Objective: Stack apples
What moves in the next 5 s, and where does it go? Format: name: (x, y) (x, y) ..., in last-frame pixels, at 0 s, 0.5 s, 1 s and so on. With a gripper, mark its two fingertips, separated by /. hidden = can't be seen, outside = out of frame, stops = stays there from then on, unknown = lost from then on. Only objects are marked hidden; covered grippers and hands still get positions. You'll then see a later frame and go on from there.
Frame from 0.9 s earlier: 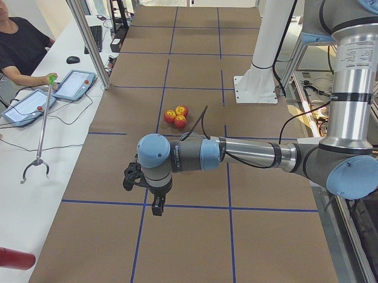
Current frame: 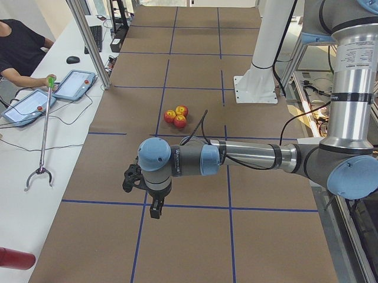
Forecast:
red-yellow apple: hidden hidden hidden hidden (179, 160) (179, 160) (178, 149) (176, 135) (176, 124) (176, 116) (177, 110)
black robot gripper: (155, 218)/(158, 208) (154, 201)/(157, 192) (159, 189)/(162, 180) (165, 177)/(168, 169) (172, 166)/(174, 158) (173, 167)/(175, 159) (173, 156)/(175, 148) (173, 143)/(174, 135) (174, 132)/(175, 125) (176, 122)/(176, 116) (177, 116)/(177, 109)

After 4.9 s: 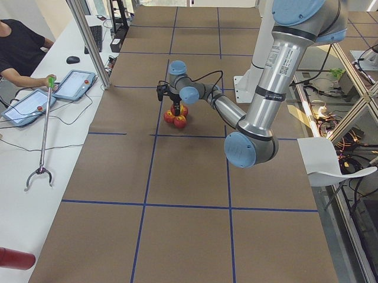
black robot gripper: (177, 116)/(177, 109) (177, 116)/(177, 109) (177, 116)/(177, 109) (170, 115)/(171, 108) (160, 114)/(161, 107) (151, 159)/(154, 152) (144, 223)/(148, 213) (151, 229)/(155, 218) (158, 234)/(161, 223) (158, 232)/(161, 221) (158, 230)/(161, 219)

